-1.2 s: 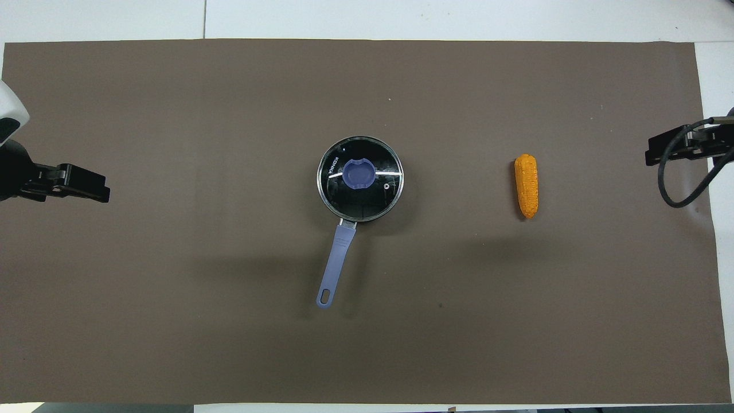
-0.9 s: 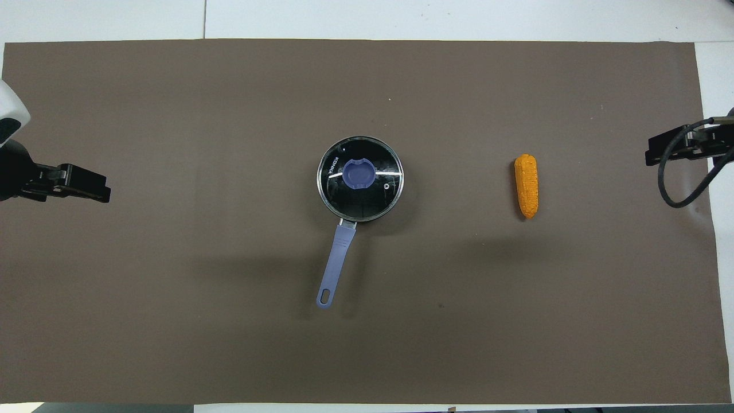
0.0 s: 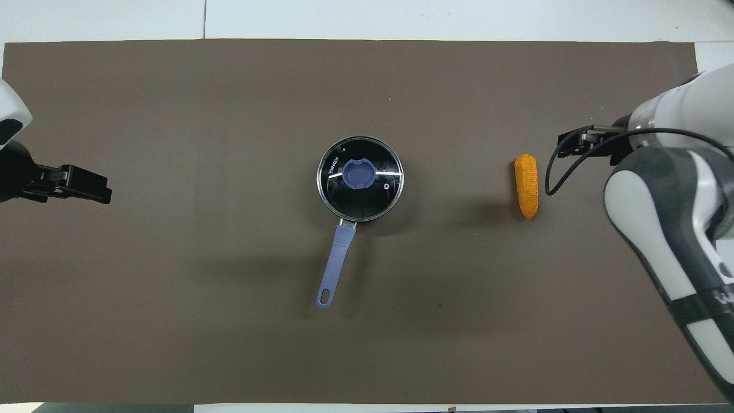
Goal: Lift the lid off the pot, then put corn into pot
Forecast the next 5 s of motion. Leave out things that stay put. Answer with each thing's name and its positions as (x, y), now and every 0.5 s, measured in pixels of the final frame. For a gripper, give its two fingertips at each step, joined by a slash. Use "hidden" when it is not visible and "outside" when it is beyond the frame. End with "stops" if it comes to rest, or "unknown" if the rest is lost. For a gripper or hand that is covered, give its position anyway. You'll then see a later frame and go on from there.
robot's left gripper: (103, 195)/(43, 195) (104, 195)/(44, 195) (120, 186)/(60, 186) (236, 165)/(181, 170) (345, 147)/(297, 157) (373, 158)/(326, 165) (377, 164)/(331, 168) (376, 167)/(331, 170) (376, 168)/(332, 170) (376, 169)/(335, 171) (373, 170)/(341, 172)
robot's right gripper: (608, 161)/(560, 154) (556, 188)/(515, 187) (545, 185)/(511, 186) (535, 181)/(519, 181) (524, 176)/(506, 176) (528, 178)/(509, 177) stops

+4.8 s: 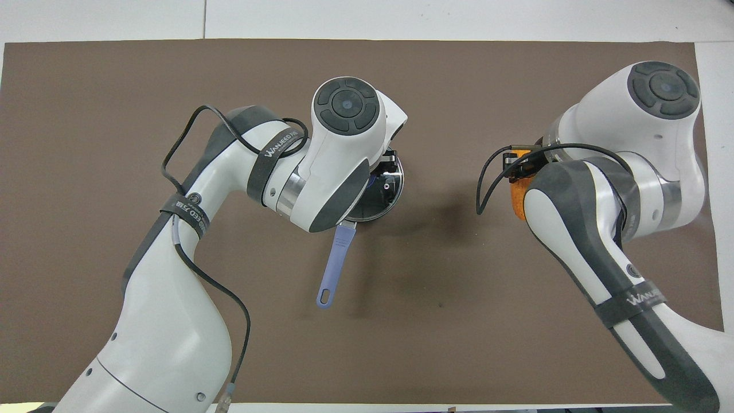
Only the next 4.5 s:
glass lid with blue knob: (360, 179) (360, 179) (363, 180) (303, 160) (192, 138) (148, 159) (158, 182) (161, 185) stops
orange corn cob: (522, 185) (522, 185) (521, 181) (472, 173) (377, 176) (352, 185) (353, 189) (359, 187) stops
robot's left gripper: (375, 170)/(337, 172) (373, 170)/(342, 172) (377, 171)/(345, 174) (315, 140)/(280, 148) (196, 125)/(162, 129) (149, 152)/(118, 156) (163, 174)/(135, 177) (165, 176)/(135, 179) (150, 153)/(105, 157) (109, 150)/(52, 156)
robot's right gripper: (530, 180)/(511, 179) (530, 180)/(511, 179) (530, 176)/(511, 175) (496, 164)/(477, 162) (381, 156)/(364, 151) (363, 166)/(346, 162) (371, 174)/(345, 167) (434, 148)/(390, 137) (609, 151)/(548, 143) (709, 178)/(641, 171)

